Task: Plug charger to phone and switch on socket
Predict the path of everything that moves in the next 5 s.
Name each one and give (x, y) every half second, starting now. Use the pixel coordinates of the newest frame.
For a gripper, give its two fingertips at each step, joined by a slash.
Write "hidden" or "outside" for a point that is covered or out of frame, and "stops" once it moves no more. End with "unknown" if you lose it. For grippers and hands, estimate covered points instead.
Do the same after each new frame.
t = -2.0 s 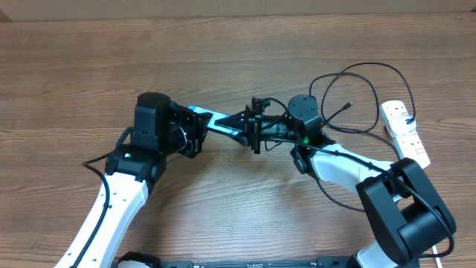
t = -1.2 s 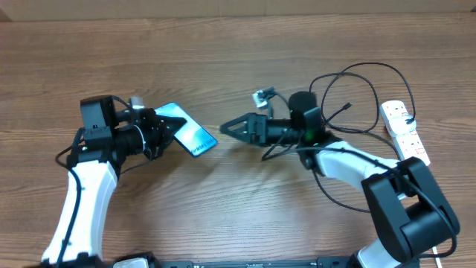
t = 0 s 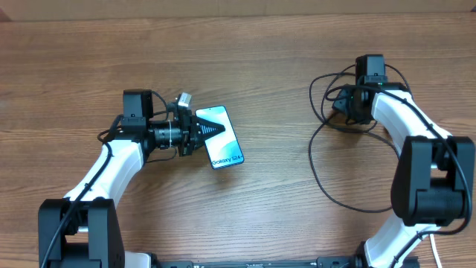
Galaxy smartphone: (219, 137) (219, 134) (219, 118) (207, 109) (208, 103) (219, 108) (220, 109) (221, 111) (212, 109) (194, 115) (189, 121)
black charger cable plug: hidden hidden hidden (301, 124) (256, 154) (245, 159) (239, 154) (240, 154) (243, 153) hidden hidden
robot's left gripper: (222, 131)/(222, 131) (222, 131)/(222, 131) (224, 110)/(224, 110) (209, 101)/(209, 101) (214, 97)/(214, 97) (223, 102)/(223, 102) (223, 102)/(223, 102) (225, 105)/(225, 105) (223, 104)/(223, 104) (190, 111)/(190, 111) (189, 115)/(189, 115)
robot's right gripper: (339, 105)/(352, 113) (343, 110)/(343, 111) (335, 107)/(335, 107) (298, 139)/(298, 139) (260, 165)/(260, 165) (250, 170)/(250, 170) (245, 164)/(245, 164) (242, 163)/(242, 163) (247, 165)/(254, 160) (243, 158)/(257, 151) (243, 161)/(253, 159)

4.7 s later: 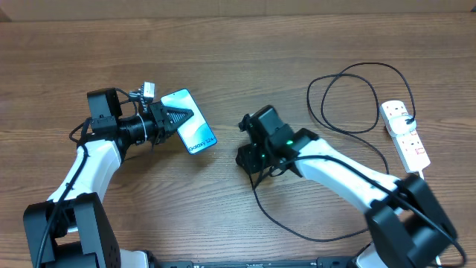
Galaxy smartphone: (189, 121) (188, 121) (188, 121) (188, 110) (187, 91) (195, 92) (199, 93) stops
black charger cable plug: hidden hidden hidden (236, 158) (217, 159) (221, 143) (221, 138) stops
robot's left gripper: (190, 115)/(190, 115) (189, 115)/(189, 115) (189, 115)/(189, 115) (192, 105)/(192, 105) (192, 83)/(192, 83) (204, 85)/(204, 85) stops
robot's right gripper: (240, 161)/(253, 156) (242, 161)/(251, 159) (239, 162)/(239, 162) (253, 161)/(254, 161) (223, 166)/(223, 166) (223, 149)/(223, 149) stops

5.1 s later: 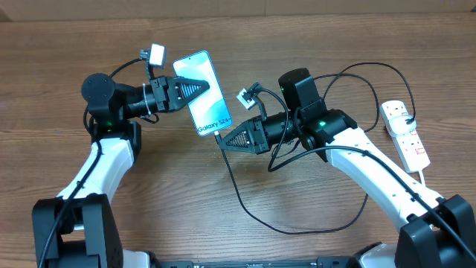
robot's right gripper: (222, 145)/(222, 145) (222, 147)/(222, 147) (224, 147)/(224, 147) (220, 153)/(220, 153) (223, 148)/(223, 148) (225, 151)/(225, 151) (222, 151)/(222, 151) (221, 150)/(221, 150) (220, 148)/(220, 148) (219, 144)/(219, 143) (225, 135)/(225, 135)

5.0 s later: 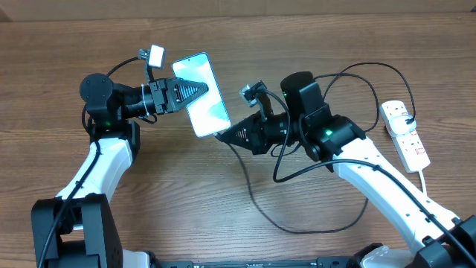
Galaxy smartphone: (201, 95) (205, 92) (182, 90) (159, 89) (150, 88) (155, 92) (175, 87) (189, 79) (190, 80) (192, 86) (193, 89)
black charger cable plug: (218, 136) (216, 153) hidden hidden hidden (239, 128) (237, 143) (231, 137) (225, 123) (212, 135) (212, 132)
robot's left gripper: (207, 89)/(207, 89) (207, 84)/(207, 84) (151, 76)/(151, 76) (152, 81)/(152, 81) (153, 82)/(153, 82) (155, 86)/(155, 86) (187, 81)/(187, 81) (192, 69)/(192, 69) (194, 73)/(194, 73) (196, 78)/(196, 78) (197, 81)/(197, 81)
robot's right gripper: (225, 135)/(225, 135) (236, 143)/(238, 143) (217, 159)/(237, 147) (209, 161)/(225, 150) (219, 157)/(220, 156) (238, 153)/(238, 153) (242, 151)/(242, 151) (233, 137)/(233, 137) (228, 127)/(228, 127) (216, 139)/(216, 138) (216, 135)/(216, 135)

